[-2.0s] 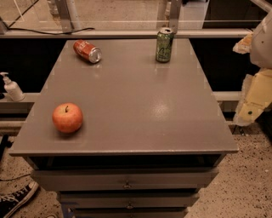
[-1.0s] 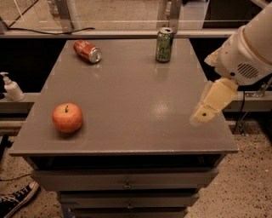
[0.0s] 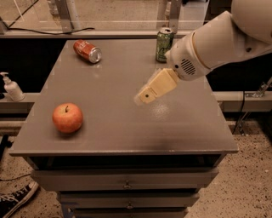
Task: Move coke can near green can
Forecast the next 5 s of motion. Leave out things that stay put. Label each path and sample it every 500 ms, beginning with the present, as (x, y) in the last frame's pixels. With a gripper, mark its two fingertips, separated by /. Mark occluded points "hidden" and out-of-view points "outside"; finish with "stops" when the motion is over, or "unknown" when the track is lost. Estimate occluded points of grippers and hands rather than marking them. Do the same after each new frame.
red coke can: (87, 52) (87, 52) (87, 52) (87, 52) (87, 52) (87, 52) (87, 52) (87, 51) (84, 51) (85, 51) (93, 55)
robot gripper: (137, 101)/(166, 55) (131, 99)/(161, 53) (112, 91)/(145, 49) (94, 83)/(128, 46) (77, 80)/(110, 46) (72, 78)/(103, 46) (71, 73)/(99, 45) (68, 68)/(95, 45) (72, 62)/(92, 47) (79, 59)/(93, 51) (87, 63)/(101, 55)

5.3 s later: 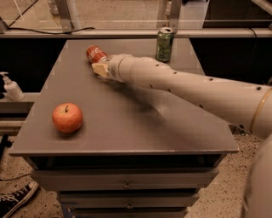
red coke can: (98, 57) (119, 63) (142, 66) (160, 68) (171, 68) (175, 67) (170, 65) (166, 64) (164, 64) (163, 66) (162, 66)
robot gripper: (93, 66)/(107, 57) (114, 72)/(129, 63) (137, 75)/(153, 66) (155, 77)/(172, 68) (165, 78)/(183, 69) (169, 77)/(187, 68) (164, 75)/(181, 66) (161, 74)/(178, 65) (159, 73)/(176, 65) (152, 79)/(179, 65) (151, 81)/(183, 66)

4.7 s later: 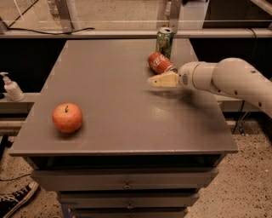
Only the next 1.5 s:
robot gripper: (149, 81)/(180, 66) (156, 80)/(191, 63) (170, 78)/(213, 57) (194, 72)/(238, 42)

